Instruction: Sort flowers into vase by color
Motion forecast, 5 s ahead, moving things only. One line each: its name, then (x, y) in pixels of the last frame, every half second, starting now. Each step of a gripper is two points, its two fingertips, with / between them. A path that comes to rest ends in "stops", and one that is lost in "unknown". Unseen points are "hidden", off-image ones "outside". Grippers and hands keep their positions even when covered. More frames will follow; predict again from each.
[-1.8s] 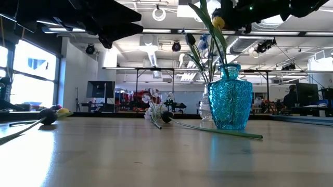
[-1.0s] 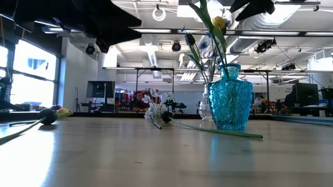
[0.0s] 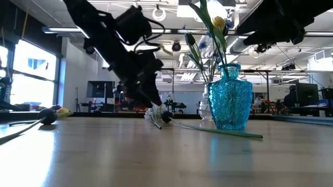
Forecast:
white flower bunch with green leaves: (156, 110) (153, 110) (145, 113) (136, 98) (131, 109) (133, 113) (136, 114) (136, 69) (135, 13) (186, 13) (215, 14)
black tulip with long stem: (204, 127) (204, 127) (205, 127) (196, 125) (192, 127) (190, 127) (188, 127) stops
yellow tulip with long leaves: (220, 48) (220, 48) (220, 48) (220, 48) (220, 48) (220, 48) (220, 48) (223, 48) (227, 48) stops
robot's left gripper: (151, 107)/(159, 105) (145, 121)/(155, 121) (135, 125)/(135, 125) (121, 100)/(121, 100) (104, 115)/(104, 115) (108, 121)/(107, 122) (110, 124)/(109, 126) (127, 77)/(127, 77) outside outside outside
robot's right gripper: (236, 33)/(243, 44) (236, 33)/(243, 42) (235, 32)/(242, 41) (241, 25)/(247, 36) (240, 24)/(246, 35) (240, 23)/(246, 35) (240, 24)/(246, 35) (245, 19)/(250, 30) (246, 16)/(251, 27) stops

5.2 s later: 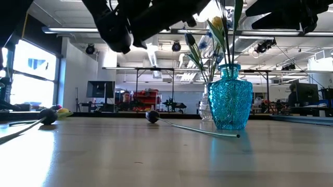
white flower bunch with green leaves: (222, 15) (220, 23) (219, 31) (217, 39) stops
robot's left gripper: outside (225, 16)/(226, 12) (216, 28)/(217, 24) (210, 45)/(212, 39) (160, 66)/(162, 67) (116, 83)/(117, 86) (107, 88)/(108, 90) (111, 83)/(112, 85) (111, 82)/(111, 85) (126, 78)/(133, 75) (149, 101)/(157, 103)
robot's right gripper: (246, 15)/(251, 27) (246, 15)/(251, 27) (246, 15)/(251, 27) (246, 15)/(251, 27) (246, 16)/(252, 28) (247, 19)/(251, 32) outside outside outside outside (328, 94)/outside

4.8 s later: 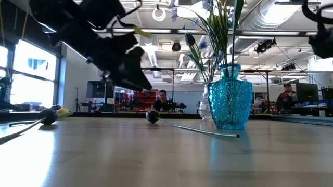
black tulip with long stem: (186, 127) (186, 127) (177, 125) (177, 125) (177, 124) (178, 124) (173, 123) (150, 120) (140, 103) (141, 57) (147, 20)
robot's left gripper: (142, 90)/(151, 89) (150, 104)/(156, 109) (141, 95)/(147, 99) (140, 108)/(150, 106) (146, 104)/(155, 106) (138, 106)/(147, 107) (151, 113)/(160, 112) (157, 121)/(162, 121) (165, 107)/(165, 107) (163, 36)/(163, 36) outside
robot's right gripper: outside (306, 87)/(312, 93) (285, 77)/(291, 83) (279, 73)/(284, 79) (278, 72)/(282, 78) (276, 69)/(280, 76) (274, 68)/(278, 74) (274, 68)/(278, 74) (274, 68)/(278, 74) (263, 56)/(266, 62) outside

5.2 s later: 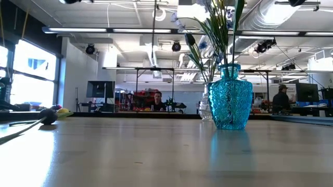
black tulip with long stem: (155, 10) (180, 23) (195, 36) (199, 46) (201, 52) (202, 54) (203, 57) (203, 60) stops
robot's left gripper: outside outside (193, 4)/(193, 4) (199, 17)/(199, 17) (201, 25)/(201, 25) (203, 22)/(204, 20) (197, 28)/(200, 24) (189, 38)/(193, 34) (169, 54)/(172, 52) (143, 63)/(145, 61) (128, 58)/(127, 51)
robot's right gripper: outside outside outside outside outside outside outside outside outside outside (292, 6)/(285, 28)

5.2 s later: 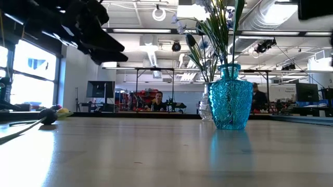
red tulip with green stem: hidden hidden hidden hidden hidden hidden hidden hidden (303, 74) (285, 32) (281, 15)
robot's left gripper: (128, 60)/(125, 51) (127, 58)/(124, 49) (127, 59)/(124, 50) (127, 60)/(124, 51) (127, 60)/(124, 51) (127, 60)/(124, 51) (127, 65)/(123, 57) (129, 76)/(126, 69) (132, 71)/(129, 63) (136, 60)/(134, 50) (137, 59)/(134, 49)
robot's right gripper: (332, 47)/(331, 65) outside outside outside outside outside outside outside (303, 60)/(303, 60) (275, 15)/(275, 15) outside

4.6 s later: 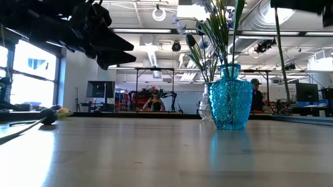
red tulip with green stem: (278, 31) (282, 10) hidden hidden (261, 6) (254, 15) (247, 21) (233, 31) (230, 41) (230, 44) (231, 48)
robot's right gripper: (271, 6)/(271, 6) outside outside outside outside outside (250, 1)/(250, 1) (231, 10)/(231, 10) (226, 24)/(226, 24) (226, 35)/(226, 36) (227, 36)/(228, 45)

